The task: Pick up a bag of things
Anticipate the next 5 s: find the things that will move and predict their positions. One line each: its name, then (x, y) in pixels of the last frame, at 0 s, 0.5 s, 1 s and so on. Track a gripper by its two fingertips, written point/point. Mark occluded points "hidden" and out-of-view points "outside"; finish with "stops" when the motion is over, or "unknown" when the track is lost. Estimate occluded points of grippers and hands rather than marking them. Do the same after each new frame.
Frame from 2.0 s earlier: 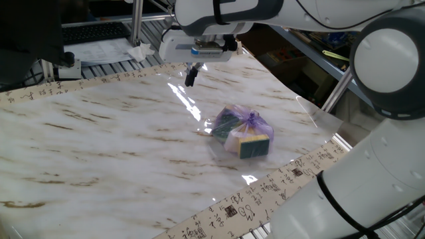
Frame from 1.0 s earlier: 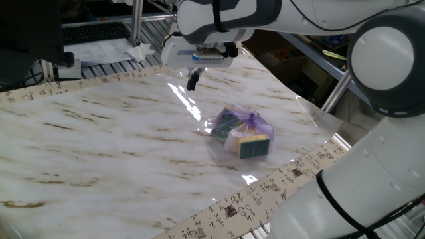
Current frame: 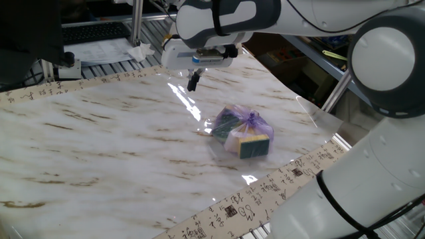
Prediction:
robot gripper: (189, 91)/(193, 91) (189, 91)/(193, 91) (186, 90)/(189, 90) (175, 92)/(178, 92) (180, 90)/(183, 90) (188, 88)/(191, 88) (189, 88)/(192, 88) (189, 89)/(192, 89) (190, 92)/(193, 92) (193, 96)/(196, 96) (193, 98)/(197, 98)

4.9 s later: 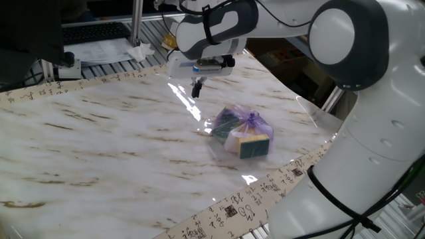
robot gripper: (193, 98)/(197, 98) (194, 98)/(197, 98) (194, 98)/(197, 98) (193, 98)/(197, 98) (194, 101)/(197, 101) (198, 105)/(201, 106) (204, 108)/(207, 108) (222, 108)/(225, 108) (236, 110)/(239, 110) (244, 111)/(247, 111) (249, 112)/(252, 111)

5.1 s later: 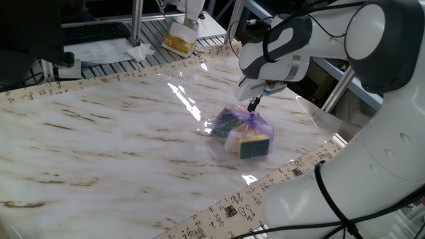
robot gripper: (250, 112)/(252, 112) (250, 112)/(252, 112) (250, 112)/(253, 112) (251, 112)/(253, 112) (252, 112)/(255, 112) (254, 113)/(256, 112) (254, 113)/(256, 112) (253, 113)/(258, 112) (250, 114)/(261, 111) (247, 115)/(263, 110) (244, 116)/(265, 110)

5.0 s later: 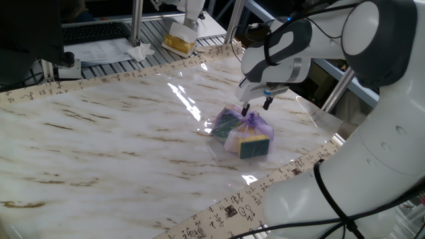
robot gripper: (244, 116)/(265, 110) (239, 119)/(260, 114) (240, 119)/(259, 114) (242, 119)/(257, 115) (243, 119)/(256, 115) (244, 119)/(254, 116) (246, 118)/(253, 117) (247, 118)/(251, 117) (249, 117)/(252, 117) (252, 112)/(255, 112) (253, 110)/(256, 110)

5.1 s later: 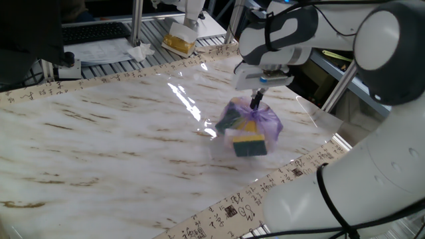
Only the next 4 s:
purple plastic bag of sponges: (250, 127) (245, 128) (238, 129) (233, 130) (231, 133) (229, 135) (226, 137) (224, 140) (222, 141)
robot gripper: (252, 110)/(256, 110) (248, 109)/(251, 110) (242, 110)/(245, 111) (236, 111)/(241, 112) (231, 112)/(241, 113) (227, 113)/(242, 113) (223, 113)/(242, 114) (218, 114)/(242, 115) (214, 115)/(242, 116)

